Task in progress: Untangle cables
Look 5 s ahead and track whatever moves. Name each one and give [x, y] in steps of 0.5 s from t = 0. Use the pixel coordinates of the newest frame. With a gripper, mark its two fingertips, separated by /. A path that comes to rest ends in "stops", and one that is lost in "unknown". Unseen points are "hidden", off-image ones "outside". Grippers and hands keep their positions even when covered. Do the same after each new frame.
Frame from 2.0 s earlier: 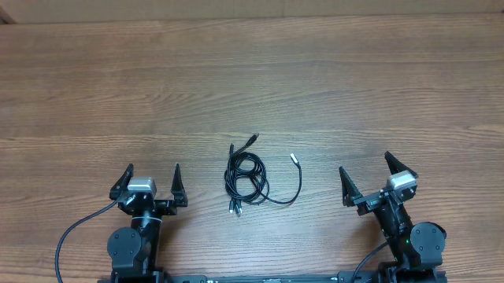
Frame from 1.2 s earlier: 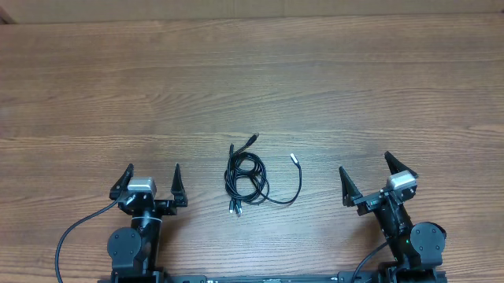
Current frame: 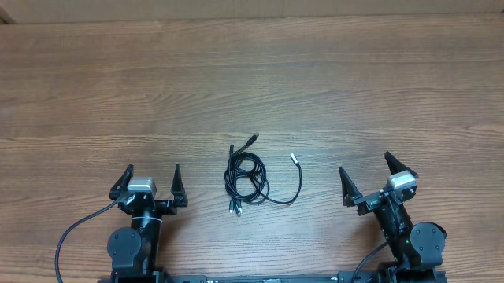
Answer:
robot's left gripper: [134, 165]/[177, 166] [134, 165]/[177, 166] [135, 166]/[177, 167] [136, 170]/[178, 170] [139, 167]/[179, 166] [143, 170]/[182, 168] [136, 159]/[178, 159] [143, 160]/[184, 161] [145, 165]/[186, 165] [167, 176]/[202, 176] [192, 178]/[226, 179]

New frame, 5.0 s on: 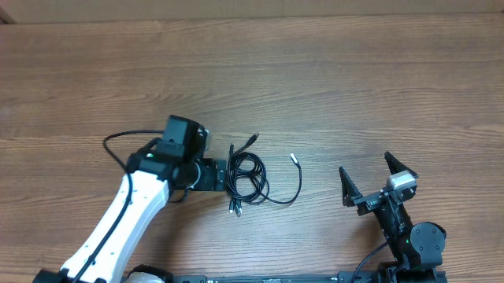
robot's left gripper: [192, 178]/[226, 179] [212, 189]/[242, 189] [216, 184]/[244, 184] [217, 181]/[242, 181] [217, 181]/[242, 181] [217, 182]/[238, 182] [211, 185]/[236, 189] [217, 183]/[234, 187] [223, 182]/[231, 184] stops

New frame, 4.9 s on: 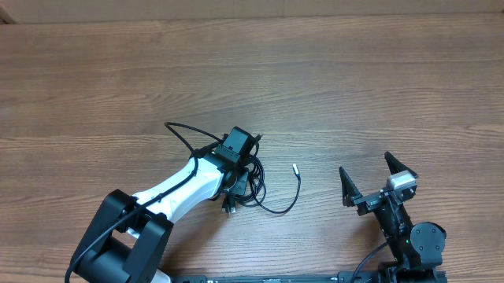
tangled black cable bundle: [248, 179] [248, 179] [252, 176] [265, 158] [278, 137] [275, 142] [276, 140] stops
robot's left gripper: [225, 182]/[230, 183] [228, 182]/[229, 182] [232, 183]/[233, 183] [240, 176]/[241, 177] [258, 133]/[259, 134] [254, 139]/[255, 139] [256, 137]/[257, 137] stops

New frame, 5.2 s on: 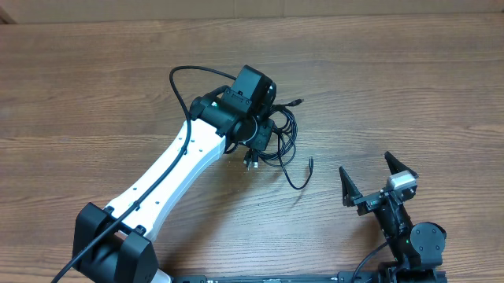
tangled black cable bundle: [277, 137] [275, 121] [270, 113] [271, 113] [271, 113] [272, 114] [269, 118] [255, 124] [252, 133] [263, 132] [282, 136]
robot's left gripper: [257, 134]/[258, 134] [255, 113]/[256, 113] [247, 111]/[248, 111] [247, 111]/[248, 111] [249, 112]/[250, 112] [249, 112]/[250, 112] [248, 116]/[249, 117] [237, 116]/[237, 116] [238, 118]/[238, 119] [251, 120]/[252, 121] [267, 128]/[268, 129]
robot's right gripper: [344, 168]/[384, 154] [344, 168]/[384, 154] [344, 168]/[384, 154] [344, 168]/[384, 154] [344, 168]/[384, 154] [344, 168]/[384, 154] [349, 165]/[390, 153] [336, 173]/[368, 156] [333, 183]/[353, 169] [320, 168]/[331, 155] [310, 173]/[310, 155]

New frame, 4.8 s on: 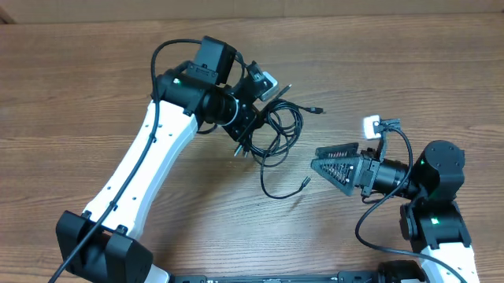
tangled black cable bundle: [276, 134] [292, 142] [296, 144] [283, 134] [275, 125] [296, 124] [310, 128] [310, 130] [311, 130] [306, 128] [269, 102]
robot's left gripper: [261, 124]/[262, 125] [281, 128]/[282, 129] [285, 134]/[285, 135] [254, 117]/[255, 117] [253, 113]/[254, 114] [283, 111]/[284, 111] [297, 117]/[298, 117] [301, 119]/[302, 120] [304, 119]/[305, 120] [294, 114]/[294, 114] [254, 96]/[255, 96]
robot's right gripper: [313, 165]/[316, 152] [309, 176]/[309, 154] [305, 154]/[310, 140] [309, 130]/[317, 125] [325, 128]/[355, 116] [302, 157]/[320, 130] [309, 138]/[325, 118] [310, 125]/[317, 116] [315, 119]/[315, 118] [302, 128]/[302, 128] [306, 144]/[306, 144]

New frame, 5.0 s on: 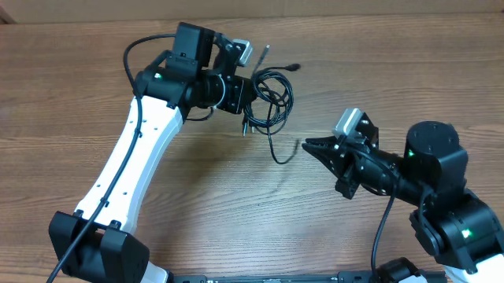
tangled black cable bundle: [269, 102] [276, 113] [282, 122] [288, 129] [292, 139] [292, 150] [295, 146] [302, 132] [304, 114] [304, 100] [303, 103]
robot's left gripper: [254, 96]/[255, 96] [259, 100]/[259, 100] [275, 105]/[275, 106] [283, 109]/[283, 109] [287, 107]/[289, 118] [284, 94]/[291, 131] [268, 95]/[285, 126] [255, 97]/[278, 122] [254, 104]/[285, 112] [285, 104]/[293, 107] [288, 100]/[288, 101]
robot's right gripper: [306, 144]/[306, 144] [313, 145]/[327, 131] [311, 145]/[339, 124] [294, 150]/[320, 126] [302, 137]/[305, 133] [302, 138]/[304, 136] [305, 134]/[306, 132] [319, 115]/[320, 115] [326, 99]/[326, 99] [328, 85]/[329, 85] [329, 94]/[330, 93]

